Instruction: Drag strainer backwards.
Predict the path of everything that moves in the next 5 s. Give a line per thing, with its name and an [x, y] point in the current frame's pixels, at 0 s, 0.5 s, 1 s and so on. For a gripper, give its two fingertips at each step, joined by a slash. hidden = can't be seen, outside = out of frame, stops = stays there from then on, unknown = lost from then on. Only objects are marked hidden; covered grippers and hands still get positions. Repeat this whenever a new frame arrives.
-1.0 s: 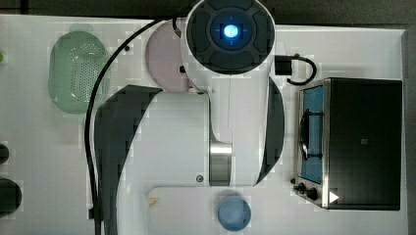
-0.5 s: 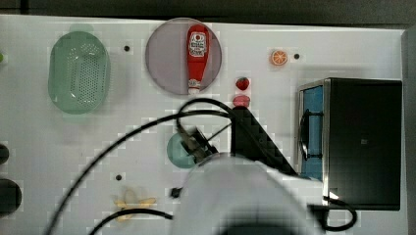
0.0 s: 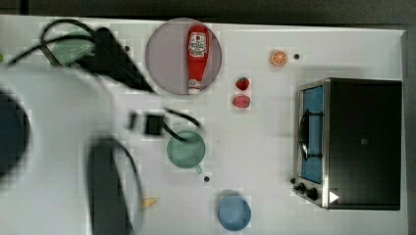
green oval strainer: [79, 72] [79, 72] [79, 72] [78, 75] [73, 80] [69, 86] [72, 96] [79, 113] [82, 134] [83, 156] [82, 171]
gripper: [137, 120]/[106, 77] [91, 134]/[78, 103] [72, 116]/[69, 84] [74, 83]/[73, 53] [96, 102]/[99, 77] [85, 111]/[87, 86] [84, 126]/[86, 100] [83, 145]/[85, 120] [81, 168]/[82, 142] [77, 188]/[78, 162] [72, 203]/[72, 176]

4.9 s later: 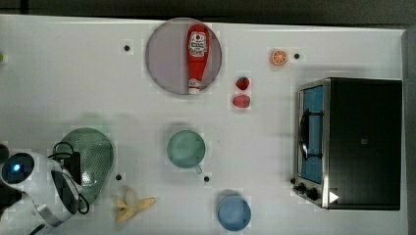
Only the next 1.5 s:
green oval strainer: [83, 168] [80, 181] stops
gripper: [73, 199]/[73, 172] [74, 213]/[72, 185] [61, 190]/[59, 160] [88, 112]/[79, 73]

